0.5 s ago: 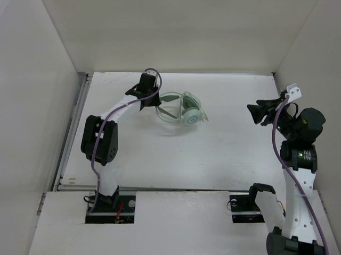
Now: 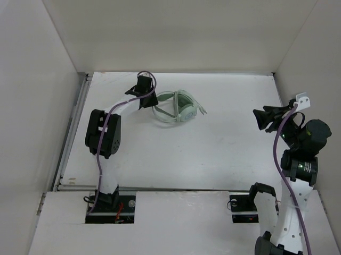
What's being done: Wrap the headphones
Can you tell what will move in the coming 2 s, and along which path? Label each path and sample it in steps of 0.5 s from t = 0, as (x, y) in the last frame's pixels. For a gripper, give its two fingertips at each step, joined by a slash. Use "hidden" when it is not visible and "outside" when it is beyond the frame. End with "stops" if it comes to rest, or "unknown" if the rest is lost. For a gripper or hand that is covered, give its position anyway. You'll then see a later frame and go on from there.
robot's left gripper: (152, 104)/(156, 103) (142, 104)/(156, 99) (102, 83)/(123, 81) (72, 116)/(93, 110) (70, 117)/(92, 112)
robot's right gripper: (254, 109)/(263, 106) (254, 116)/(263, 113) (265, 122)/(280, 124) (271, 133)/(290, 141) (278, 139)/(299, 147)

